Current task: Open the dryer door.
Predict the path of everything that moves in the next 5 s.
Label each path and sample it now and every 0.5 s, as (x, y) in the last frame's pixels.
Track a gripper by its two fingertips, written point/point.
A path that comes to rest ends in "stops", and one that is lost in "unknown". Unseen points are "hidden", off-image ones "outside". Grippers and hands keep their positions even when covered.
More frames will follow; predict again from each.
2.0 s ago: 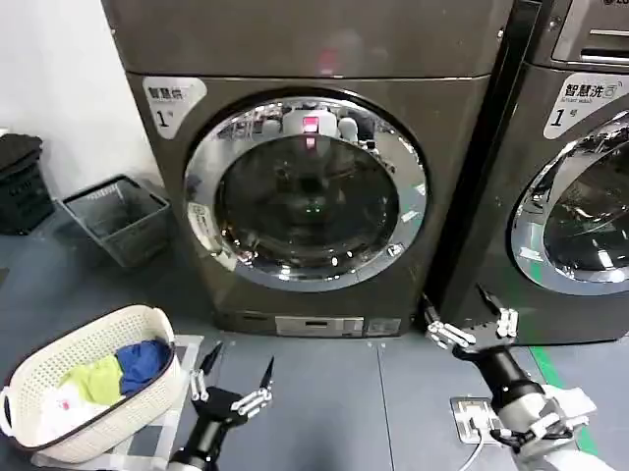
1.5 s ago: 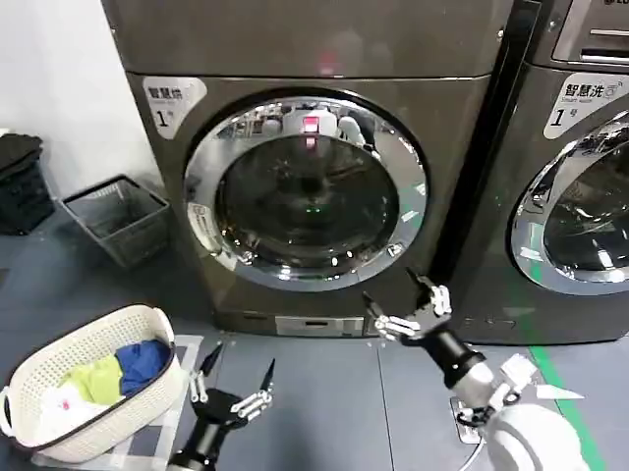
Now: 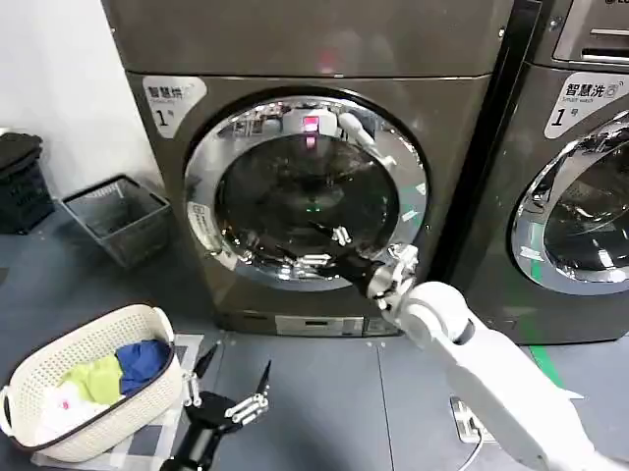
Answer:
round chrome and glass dryer door: (306, 193) (306, 193) (306, 193) (306, 193) (306, 193) (306, 193) (306, 193) (305, 195) (304, 196) (303, 201) (301, 209)
left gripper: (218, 343)/(270, 360) (216, 343)/(270, 360) (214, 343)/(269, 359) (213, 343)/(267, 358) (212, 342)/(267, 357) (212, 340)/(268, 356) (212, 339)/(267, 355) (211, 338)/(267, 354) (209, 336)/(266, 353) (191, 339)/(249, 351) (147, 346)/(208, 349)
right gripper: (275, 246)/(309, 222) (261, 244)/(294, 219) (247, 242)/(280, 217) (226, 244)/(260, 217) (210, 246)/(243, 218) (203, 242)/(237, 216) (197, 241)/(228, 214) (186, 245)/(219, 215) (175, 249)/(209, 215) (168, 259)/(204, 223) (167, 279)/(204, 240)

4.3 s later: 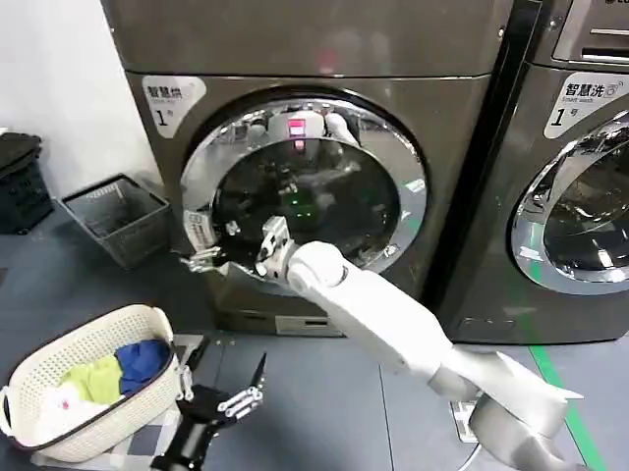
round chrome and glass dryer door: (304, 197) (302, 206) (300, 214) (299, 229) (304, 244) (313, 257) (321, 268) (338, 283) (370, 297) (445, 308) (522, 306)
left gripper: (208, 336)/(265, 352) (165, 343)/(225, 350) (121, 350)/(184, 347) (104, 320)/(164, 321) (123, 281)/(177, 291) (169, 264)/(212, 288) (221, 260)/(249, 303) (271, 261)/(294, 317) (321, 269)/(345, 326) (373, 267)/(400, 319) (423, 256)/(451, 306)
right gripper: (169, 251)/(203, 216) (168, 271)/(204, 233) (166, 291)/(204, 250) (185, 331)/(220, 281) (212, 373)/(237, 313) (263, 384)/(286, 325) (329, 375)/(352, 323) (446, 363)/(487, 331) outside outside outside

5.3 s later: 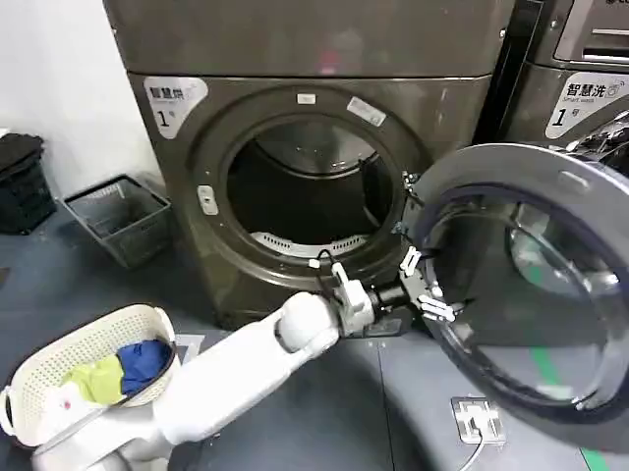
round chrome and glass dryer door: (546, 295) (543, 241) (546, 252) (548, 259) stops
left gripper: (448, 249)/(476, 299) (462, 238)/(493, 284) (445, 245)/(475, 290) (394, 252)/(424, 293) (287, 263)/(322, 294) (195, 282)/(235, 297) (139, 306)/(180, 301) (105, 345)/(151, 328) (91, 358)/(142, 337) (80, 361)/(133, 336) (68, 364)/(120, 340)

